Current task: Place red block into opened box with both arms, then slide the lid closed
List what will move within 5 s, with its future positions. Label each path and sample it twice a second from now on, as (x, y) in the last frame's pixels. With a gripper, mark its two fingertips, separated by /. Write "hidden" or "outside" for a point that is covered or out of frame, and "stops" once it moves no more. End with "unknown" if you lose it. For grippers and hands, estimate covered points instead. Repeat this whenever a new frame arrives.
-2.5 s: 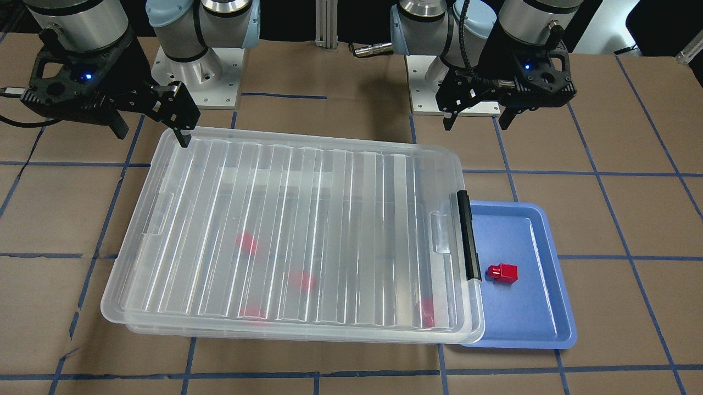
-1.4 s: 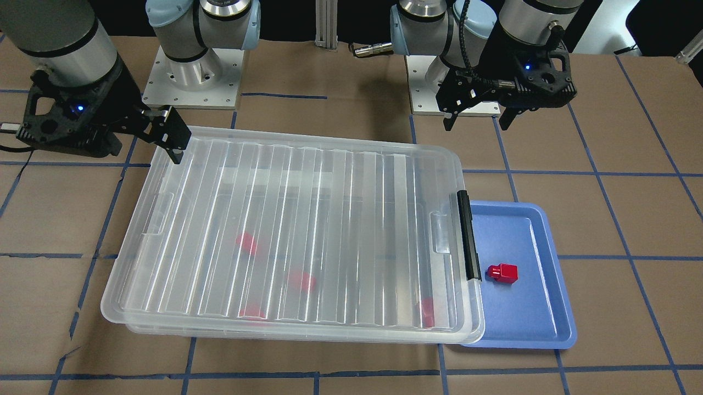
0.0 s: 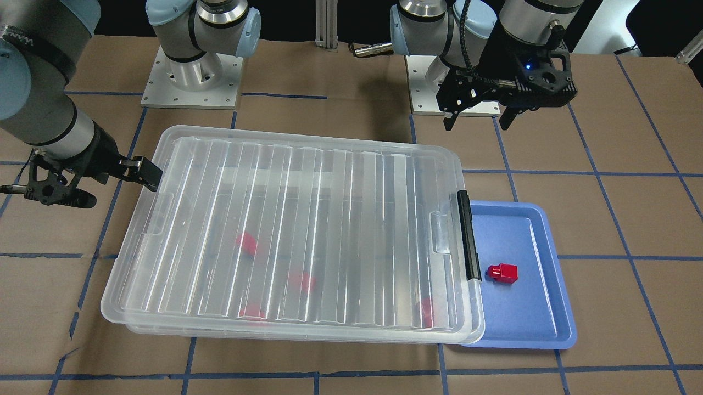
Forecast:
clear ribbed plastic lid: (298, 232) (293, 232) (289, 232) (281, 232) (267, 232) (250, 231) (233, 230) (215, 229) (203, 229) (191, 228) (179, 227)
robot's left gripper: (499, 127)/(448, 128) (499, 127)/(448, 127) (499, 127)/(448, 127) (499, 127)/(448, 127) (499, 127)/(448, 127) (499, 127)/(448, 127) (504, 132)/(451, 122) (509, 151)/(466, 120) (504, 173)/(475, 135) (528, 190)/(502, 149) (563, 232)/(543, 189)
robot's right gripper: (155, 186)/(108, 179) (161, 187)/(117, 180) (154, 191)/(107, 187) (137, 193)/(89, 194) (125, 193)/(76, 195) (109, 193)/(60, 194) (96, 192)/(46, 194) (79, 190)/(29, 191) (59, 186)/(8, 187) (46, 183)/outside (31, 180)/outside

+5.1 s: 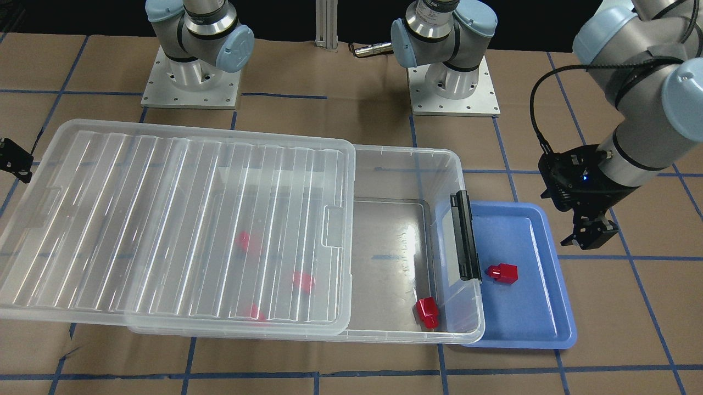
red block: (503, 273) (503, 273) (503, 273) (503, 273) (503, 273) (507, 273) (519, 244) (503, 225) (461, 216) (431, 217) (414, 227)
robot's left gripper: (563, 242)/(544, 199) (543, 279)/(532, 237) (520, 294)/(514, 253) (510, 296)/(506, 257) (501, 293)/(498, 256) (501, 283)/(500, 268) (517, 262)/(514, 247) (525, 228)/(521, 211) (470, 223)/(466, 206) (432, 226)/(428, 209) (417, 236)/(413, 220)
robot's right gripper: (25, 179)/outside (21, 169)/outside (91, 152)/(28, 143) (165, 142)/(106, 133) (178, 137)/(120, 131) stops

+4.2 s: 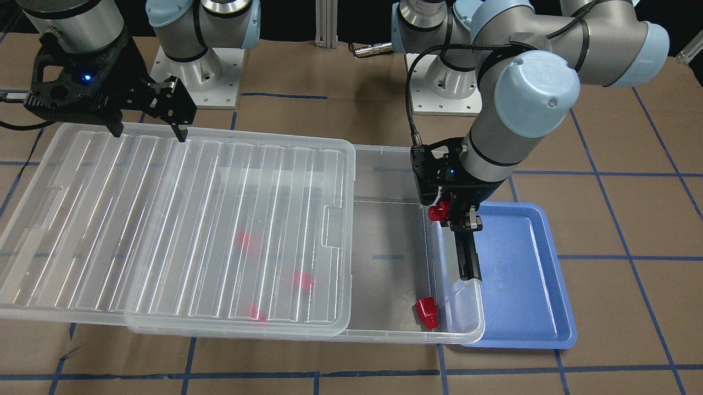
red block: (440, 212) (422, 221) (409, 233) (398, 246) stops
robot's left gripper: (445, 223)/(441, 207) (424, 231)/(420, 214) (411, 241)/(407, 226) (400, 254)/(397, 240) (399, 259)/(395, 241) (408, 256)/(400, 219) (430, 201)/(420, 158) (440, 170)/(427, 124) (457, 162)/(422, 124) (471, 159)/(420, 139) (485, 145)/(431, 141)
robot's right gripper: (182, 137)/(123, 132) (182, 137)/(123, 132) (182, 137)/(123, 132) (181, 137)/(122, 132) (181, 137)/(122, 132) (181, 137)/(122, 132) (181, 137)/(122, 132) (178, 138)/(119, 133) (135, 144)/(73, 141) (44, 149)/outside outside

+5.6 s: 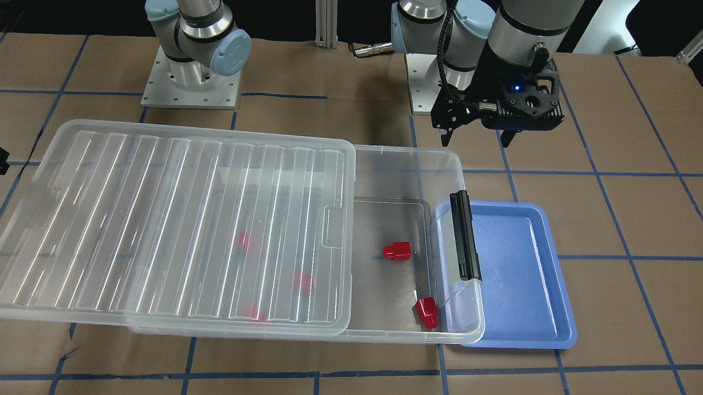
clear ribbed plastic lid: (177, 227) (177, 227) (177, 227) (184, 228) (191, 229) (200, 231) (214, 231) (225, 232) (235, 232) (248, 232) (259, 232)
robot's right gripper: (2, 170)/outside (12, 172)/outside (24, 174)/outside (34, 178)/outside (43, 180)/(1, 171) (55, 183)/(11, 174) (65, 185)/(21, 176) (77, 187)/(32, 178) (85, 188)/(40, 179) (99, 184)/(56, 174) (112, 184)/(69, 174)

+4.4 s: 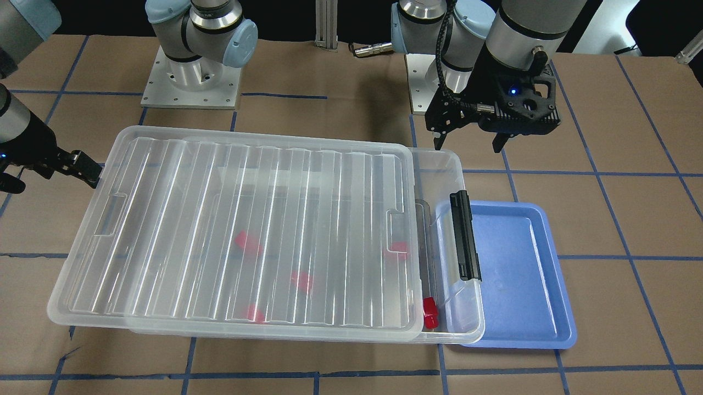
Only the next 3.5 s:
clear ribbed plastic lid: (246, 232) (257, 232) (269, 232) (280, 232) (291, 232) (297, 232) stops
robot's right gripper: (96, 184)/(52, 175) (111, 183)/(68, 174) (117, 184)/(75, 174) (125, 184)/(84, 175) (139, 184)/(98, 176) (146, 183)/(104, 175) (139, 182)/(96, 175) (121, 172)/(72, 163)

